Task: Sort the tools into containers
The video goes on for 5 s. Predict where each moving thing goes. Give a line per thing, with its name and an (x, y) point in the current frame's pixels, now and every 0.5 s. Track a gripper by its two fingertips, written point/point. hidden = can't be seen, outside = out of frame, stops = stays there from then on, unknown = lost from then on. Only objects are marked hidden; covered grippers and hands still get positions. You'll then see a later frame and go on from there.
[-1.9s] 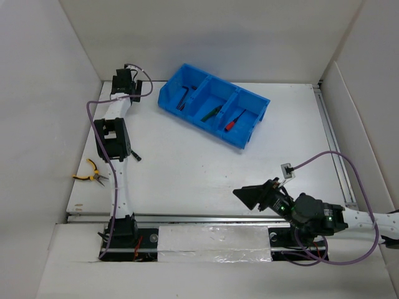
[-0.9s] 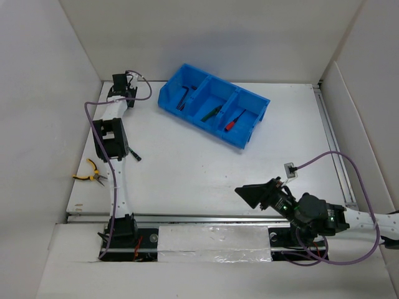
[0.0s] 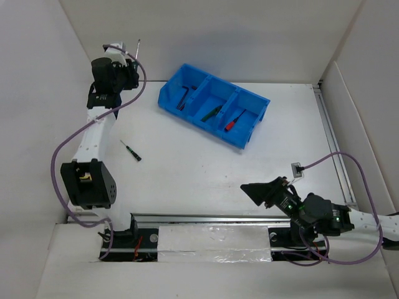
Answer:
green-handled screwdriver: (136, 61) (195, 86) (215, 92) (233, 99) (247, 109) (245, 113) (245, 124) (246, 131) stops
robot's left gripper: (131, 75)/(137, 75) (185, 101)/(190, 102) (199, 103)/(203, 105) (224, 109)/(228, 111) (237, 117)/(241, 118) (235, 123)/(239, 124) (235, 121)/(242, 123) (217, 92)/(227, 94) (177, 94)/(196, 91) (145, 133)/(157, 119) (135, 155)/(144, 141)
robot's right gripper: (241, 185)/(247, 184) (247, 155)/(257, 160) (235, 105)/(251, 113) (258, 102)/(271, 110) (270, 105)/(283, 113) (271, 108)/(283, 115) (273, 107)/(285, 115) (274, 108)/(286, 115) (274, 108)/(286, 115) (275, 111)/(286, 117) (274, 114)/(284, 119)

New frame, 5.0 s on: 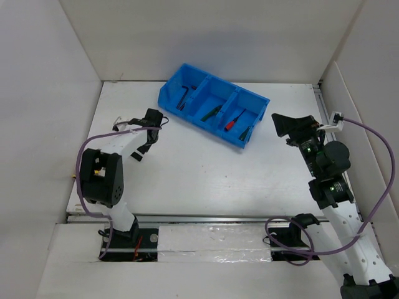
small black and green precision screwdriver: (132, 151) (132, 151) (136, 150) (186, 107) hidden (240, 112) (242, 126) stops
robot's left gripper: (135, 156)/(144, 143) (133, 159)/(139, 148) (133, 154)/(133, 153) (192, 116)/(194, 115) (229, 101)/(231, 102) (236, 114)/(238, 115) (236, 121)/(244, 125) (207, 74)/(220, 75) (113, 132)/(118, 124) (103, 153)/(106, 139) (95, 160)/(98, 146)
robot's right gripper: (273, 114)/(283, 119) (270, 114)/(281, 120) (269, 114)/(279, 121) (275, 113)/(286, 120) (275, 112)/(287, 120) (275, 111)/(287, 120) (275, 111)/(287, 120) (276, 111)/(287, 120) (280, 114)/(292, 122) (277, 114)/(288, 122) (274, 114)/(285, 122)

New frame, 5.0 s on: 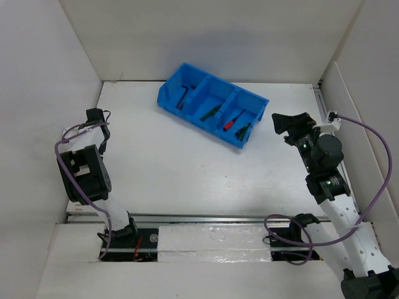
yellow-handled pliers: hidden hidden hidden hidden hidden hidden hidden (107, 161) (123, 154) (156, 125) (190, 109)
robot's left gripper: (95, 160)/(98, 146) (93, 164)/(95, 151) (93, 167)/(95, 155) (92, 163)/(94, 150) (90, 162)/(92, 149) (90, 172)/(92, 158) (90, 172)/(93, 160) (100, 161)/(101, 160) (116, 151)/(117, 149) (153, 105)/(154, 103) (183, 100)/(183, 98)

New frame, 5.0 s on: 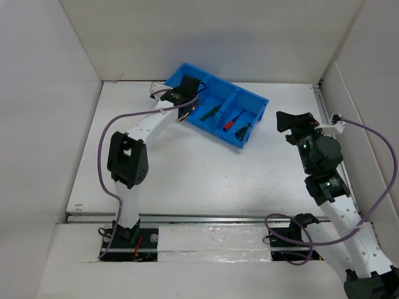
yellow-handled pliers: (190, 109) (196, 107) (206, 105) stops
robot's left gripper: (183, 100)/(183, 98) (192, 98)/(192, 96) (202, 96)/(202, 94) (203, 96)/(204, 92) (202, 102)/(204, 93) (203, 79)/(215, 71) (200, 75)/(208, 75) (212, 89)/(215, 90) (206, 105)/(208, 106) (205, 108)/(210, 109) (209, 100)/(215, 100)

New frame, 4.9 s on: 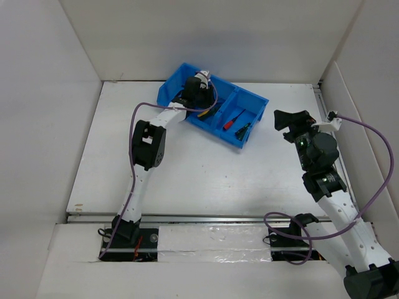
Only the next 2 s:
robot's left gripper: (208, 101)/(214, 102) (209, 99)/(215, 99) (188, 64)/(210, 68) (152, 124)/(175, 124) (146, 122)/(170, 122)
robot's right gripper: (276, 110)/(288, 119) (275, 110)/(287, 119) (272, 105)/(289, 115) (260, 116)/(280, 124) (253, 125)/(275, 131)

